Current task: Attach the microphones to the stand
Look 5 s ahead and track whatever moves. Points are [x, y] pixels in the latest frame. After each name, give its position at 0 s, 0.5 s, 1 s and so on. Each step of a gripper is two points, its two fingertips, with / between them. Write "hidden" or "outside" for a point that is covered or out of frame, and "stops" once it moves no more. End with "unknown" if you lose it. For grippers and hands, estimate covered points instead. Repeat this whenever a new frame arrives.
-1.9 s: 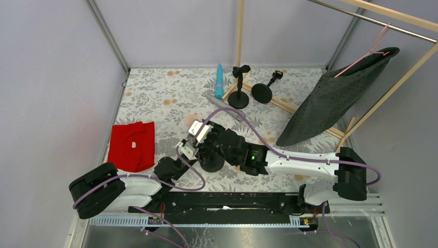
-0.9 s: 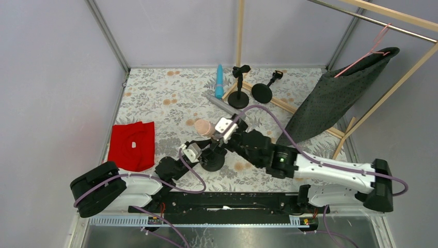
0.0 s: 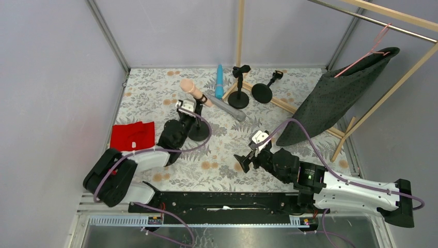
peach microphone: [195, 92] [172, 71] [162, 67] [157, 65] stops
black microphone stand: [198, 122] [184, 101] [173, 95] [168, 92] stops
black microphone stand with spring clip: [239, 90] [239, 90] [239, 90] [239, 90] [239, 90] [239, 90] [239, 90] [239, 90] [240, 89] [241, 81] [222, 94]
robot's left gripper: [197, 103]/[202, 104] [177, 82]/[181, 83] [160, 74]/[165, 74] [157, 74]/[170, 75] [168, 87]/[185, 85] [182, 116]/[199, 111] [173, 131]/[192, 128] [171, 130]/[190, 129] [170, 130]/[190, 129] [170, 130]/[189, 129] [164, 129]/[183, 127]
robot's right gripper: [234, 154]/[249, 139] [232, 159]/[246, 144] [229, 160]/[243, 145] [228, 158]/[243, 143] [232, 150]/[249, 138] [241, 123]/[261, 119] [234, 96]/[252, 94] [230, 86]/[245, 83] [237, 81]/[243, 80] [239, 77]/[243, 75] [218, 78]/[222, 75]

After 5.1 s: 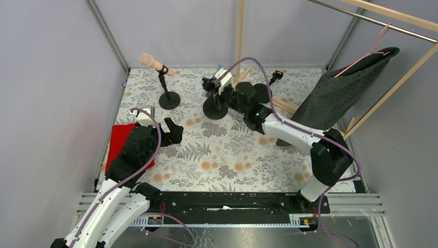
black microphone stand with spring clip: [214, 100] [209, 134] [208, 143] stops
silver microphone: [227, 108] [227, 108] [227, 108] [227, 108] [227, 108] [227, 108] [227, 108] [226, 111] [232, 127] [237, 138] [237, 137]
robot's right gripper: [207, 93]/[211, 89] [199, 135]/[202, 131] [197, 144]/[203, 132] [216, 145]/[225, 132] [231, 116]/[246, 110] [231, 105]/[245, 99] [229, 113]/[240, 107] [232, 118]/[240, 114] [237, 143]/[246, 138] [248, 152]/[257, 147] [253, 147]/[258, 137]

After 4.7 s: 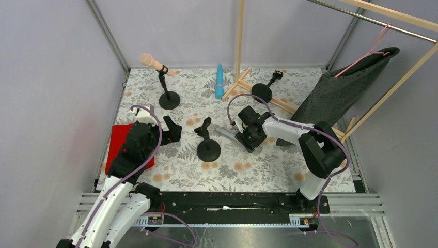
silver microphone: [235, 139] [238, 135] [240, 131] [241, 126] [241, 121] [241, 118] [241, 117] [240, 118] [243, 121] [247, 128] [248, 133]
robot's right gripper: [250, 151]/[256, 144] [258, 143]/[263, 131] [247, 128]/[258, 115] [231, 116]/[248, 124] [233, 111]/[245, 125] [248, 110]/[257, 124] [251, 108]/[260, 119] [251, 111]/[260, 119] [250, 109]/[259, 111] [240, 118]/[250, 114] [240, 125]/[252, 121]

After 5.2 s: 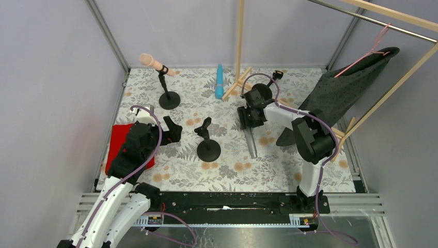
silver microphone: [248, 133] [249, 132] [251, 131] [253, 129] [253, 126] [250, 119] [250, 114] [249, 115] [247, 115] [235, 111] [227, 112]
robot's left gripper: [162, 129]/[181, 126] [163, 127]/[181, 124] [168, 128]/[184, 127] [175, 119]/[191, 121] [192, 118]/[207, 127] [192, 121]/[209, 129] [197, 127]/[211, 134] [199, 130]/[210, 135] [199, 129]/[209, 135] [204, 133]/[212, 141] [206, 138]/[213, 147]
robot's right gripper: [242, 129]/[252, 126] [244, 126]/[252, 125] [247, 128]/[253, 127] [249, 120]/[256, 120] [248, 114]/[254, 112] [245, 108]/[250, 105] [245, 105]/[250, 101] [245, 105]/[250, 102] [242, 108]/[247, 103] [229, 108]/[232, 101] [220, 115]/[219, 106]

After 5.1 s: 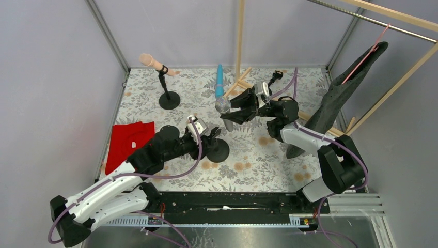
silver microphone: [225, 112] [233, 107] [235, 104] [236, 103] [236, 103] [235, 103] [235, 104] [231, 104] [227, 105] [222, 105] [222, 104]
robot's left gripper: [208, 138]/[214, 147] [207, 130]/[220, 145] [206, 127]/[222, 138] [207, 130]/[224, 137] [203, 128]/[222, 133] [200, 129]/[219, 137] [206, 127]/[225, 135] [210, 129]/[220, 133] [208, 130]/[218, 134] [211, 132]/[220, 138] [207, 129]/[224, 139]
robot's right gripper: [220, 115]/[219, 106] [226, 108]/[228, 99] [228, 104]/[231, 95] [228, 102]/[232, 94] [228, 103]/[231, 95] [227, 104]/[230, 95] [227, 104]/[230, 95] [223, 108]/[224, 98] [217, 109]/[216, 100] stops

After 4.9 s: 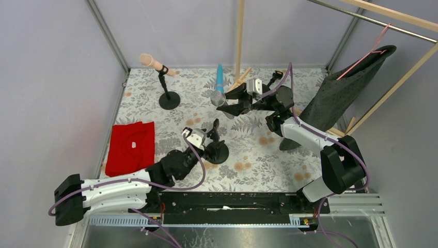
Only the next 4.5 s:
silver microphone: [222, 104] [222, 105] [224, 111] [228, 119] [232, 126] [233, 129] [230, 133] [234, 132] [235, 137] [242, 137]
robot's left gripper: [207, 129]/[224, 140] [213, 133]/[219, 137] [213, 133]/[217, 136] [200, 130]/[217, 139] [192, 118]/[208, 120] [201, 123]/[215, 125] [202, 118]/[218, 121] [211, 113]/[226, 117] [218, 111]/[234, 116] [202, 102]/[222, 105]
robot's right gripper: [216, 107]/[216, 98] [217, 109]/[216, 99] [216, 108]/[215, 99] [223, 109]/[226, 100] [224, 126]/[228, 119] [225, 128]/[229, 121] [220, 133]/[225, 126] [226, 129]/[232, 123] [228, 132]/[235, 127] [234, 131]/[241, 126]

